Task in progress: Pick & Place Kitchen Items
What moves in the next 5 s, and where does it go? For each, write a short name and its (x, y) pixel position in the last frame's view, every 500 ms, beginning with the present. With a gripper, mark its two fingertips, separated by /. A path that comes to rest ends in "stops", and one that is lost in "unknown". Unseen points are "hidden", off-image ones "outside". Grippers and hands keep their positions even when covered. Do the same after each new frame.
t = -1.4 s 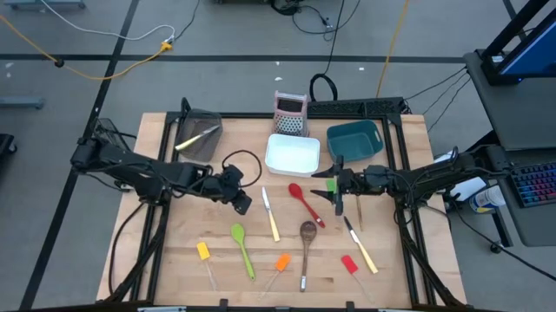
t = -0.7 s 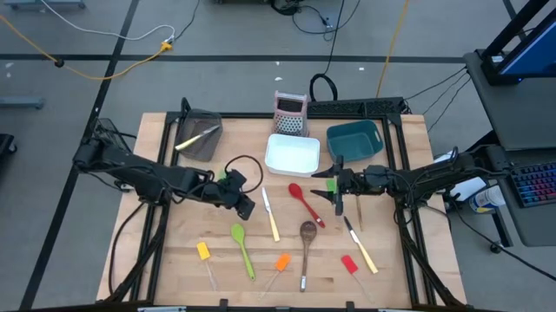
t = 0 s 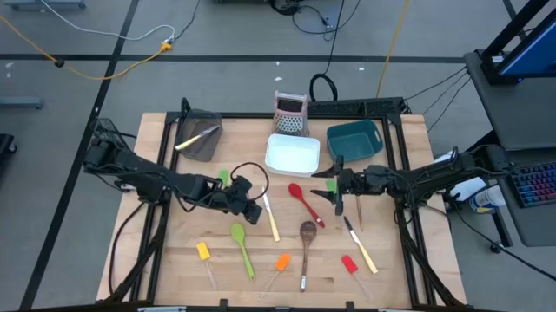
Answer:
robot's left gripper: (258, 206)/(263, 209) (264, 212)/(269, 214) (266, 215)/(270, 217) (266, 214)/(271, 216) (266, 212)/(271, 213) (266, 213)/(271, 215) (269, 212)/(273, 214) (268, 212)/(273, 213) (265, 209)/(269, 212) (256, 199)/(260, 204) (277, 203)/(275, 210)

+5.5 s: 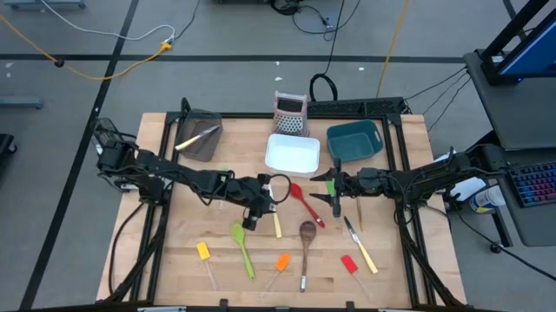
knife with cream handle: (275, 211) (275, 211) (275, 210) (273, 211) (270, 213) (267, 215) (264, 216) (261, 217) (253, 209) (240, 194) (227, 180)
robot's left gripper: (278, 205)/(276, 212) (280, 210)/(274, 221) (281, 213)/(274, 221) (276, 216)/(272, 220) (273, 217)/(272, 220) (273, 221)/(272, 223) (273, 218)/(272, 221) (270, 217)/(270, 220) (265, 209)/(265, 212) (251, 191)/(252, 194) (240, 175)/(241, 178)

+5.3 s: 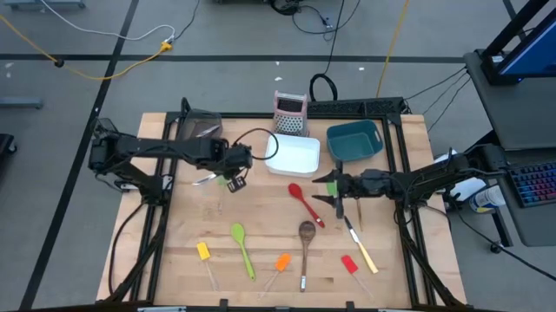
knife with cream handle: (221, 172) (216, 160) (211, 152) (205, 141) (200, 133) stops
robot's left gripper: (233, 164)/(234, 167) (226, 152)/(228, 154) (219, 142)/(221, 144) (210, 132)/(213, 133) (206, 122)/(208, 123) (205, 124)/(207, 126) (204, 130)/(206, 132) (207, 131)/(209, 133) (204, 130)/(208, 135) (202, 124)/(207, 129) (208, 123)/(214, 128)
robot's right gripper: (312, 195)/(312, 182) (311, 186)/(313, 173) (292, 185)/(295, 171) (273, 177)/(277, 164) (265, 177)/(269, 164) stops

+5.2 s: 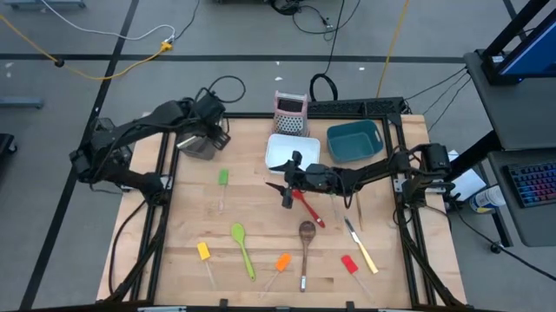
robot's left gripper: (213, 127)/(218, 131) (225, 144)/(230, 148) (231, 161)/(236, 167) (233, 168)/(238, 174) (239, 175)/(244, 181) (247, 178)/(251, 184) (256, 182)/(260, 188) (267, 184)/(269, 192) (268, 184)/(270, 192) (269, 189)/(270, 197) (269, 188)/(270, 197)
robot's right gripper: (267, 182)/(270, 170) (268, 190)/(271, 177) (273, 201)/(275, 187) (287, 214)/(287, 200) (299, 229)/(300, 215) (315, 236)/(318, 224) (330, 250)/(334, 239) (343, 249)/(349, 240) (355, 258)/(362, 249) (359, 255)/(367, 247) (364, 257)/(372, 248)

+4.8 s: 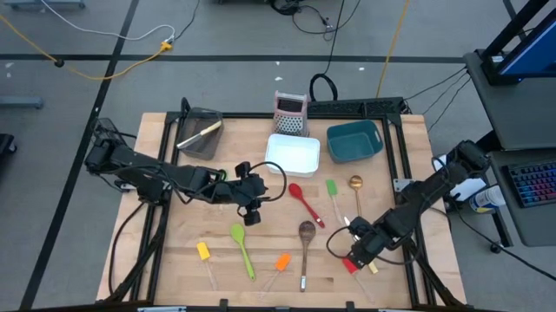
knife with cream handle: (361, 245) (361, 245) (361, 245) (362, 243) (363, 241) (360, 237) (355, 232) (344, 227) (330, 221) (321, 216) (313, 211)
robot's right gripper: (360, 257)/(369, 249) (365, 254)/(373, 246) (363, 252)/(370, 244) (369, 243)/(372, 241) (370, 242)/(372, 241) (364, 240)/(365, 239) (359, 236)/(360, 234) (346, 234)/(347, 232) (333, 227)/(333, 225) (323, 219)/(323, 217) (314, 214)/(314, 212)

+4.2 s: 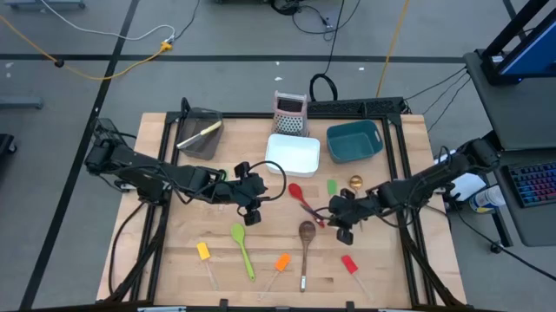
knife with cream handle: (325, 218) (318, 214) (310, 210) (302, 205) (296, 200) (292, 196) (288, 192) (285, 189) (284, 186) (282, 183) (283, 182)
robot's left gripper: (268, 188)/(270, 196) (268, 184)/(270, 192) (268, 183)/(270, 191) (271, 183)/(273, 191) (274, 181)/(277, 189) (280, 180)/(282, 188) (280, 180)/(283, 188) (281, 183)/(283, 191) (283, 180)/(285, 188) (284, 176)/(286, 185) (285, 176)/(286, 184)
robot's right gripper: (328, 223)/(329, 221) (318, 217)/(318, 214) (309, 211)/(309, 209) (298, 207)/(298, 205) (293, 200)/(293, 197) (289, 198)/(289, 195) (284, 192)/(284, 189) (284, 189)/(284, 186) (284, 187)/(284, 184) stops

